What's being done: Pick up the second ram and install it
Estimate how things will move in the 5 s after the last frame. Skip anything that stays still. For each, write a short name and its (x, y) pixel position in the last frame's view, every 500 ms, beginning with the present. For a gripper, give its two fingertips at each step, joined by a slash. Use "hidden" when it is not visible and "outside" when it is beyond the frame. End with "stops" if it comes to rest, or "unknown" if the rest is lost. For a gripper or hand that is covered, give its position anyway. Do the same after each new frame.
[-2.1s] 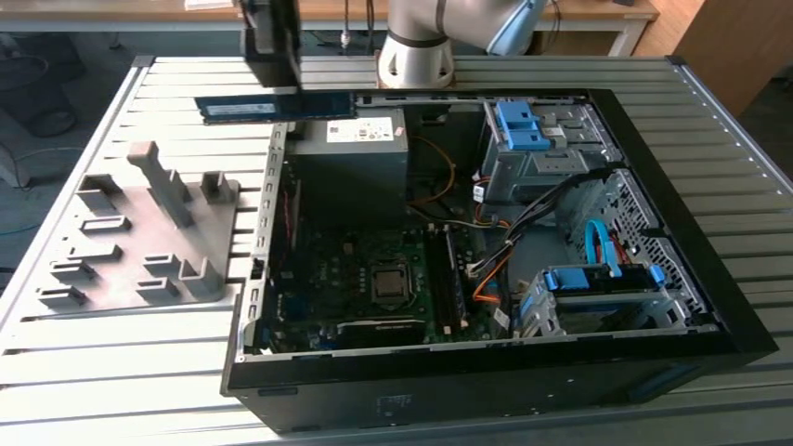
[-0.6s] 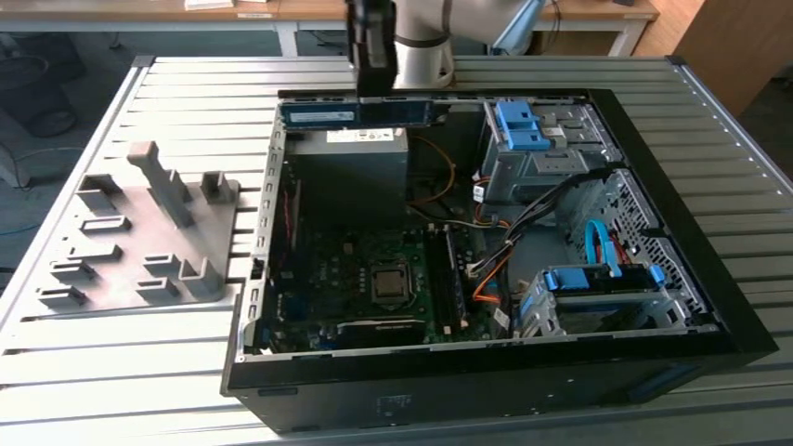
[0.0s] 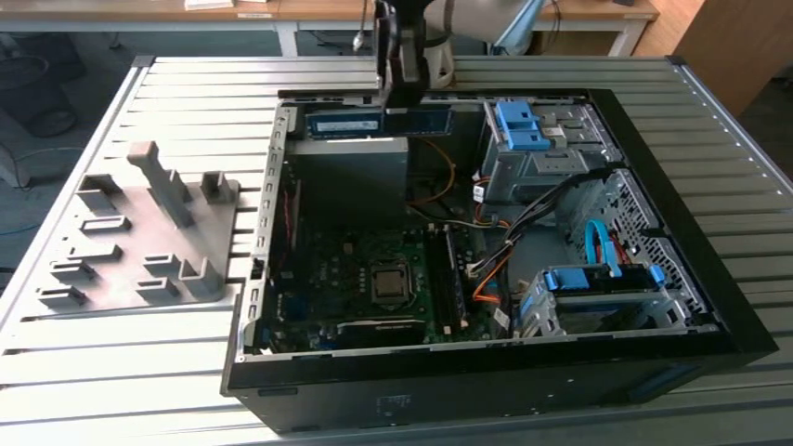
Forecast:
blue RAM stick: (378, 123) (389, 131) (396, 141) (398, 156) (410, 165) (421, 172) (423, 177) (426, 182) (426, 186) stops
black two-finger gripper: (395, 115)/(396, 110) (406, 123)/(407, 118) (413, 133)/(414, 128) (417, 149)/(417, 144) (429, 159)/(429, 154) (442, 167)/(440, 162) (444, 173)/(442, 168) (446, 179)/(444, 174) (446, 182)/(444, 177) stops

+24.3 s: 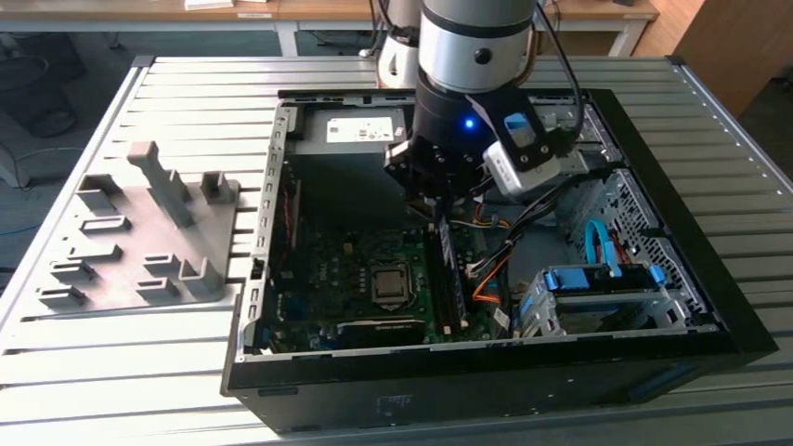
blue RAM stick: (442, 219) (442, 221) (442, 223) (442, 225) (442, 225) (442, 225) (442, 228) (442, 231) (442, 235) stops
black two-finger gripper: (439, 217)/(446, 216) (439, 219)/(446, 218) (439, 221)/(446, 220) (439, 222)/(446, 221) (439, 223)/(446, 222) (439, 223)/(446, 222) (438, 225)/(446, 224) (438, 229)/(445, 227) (437, 232)/(445, 231) stops

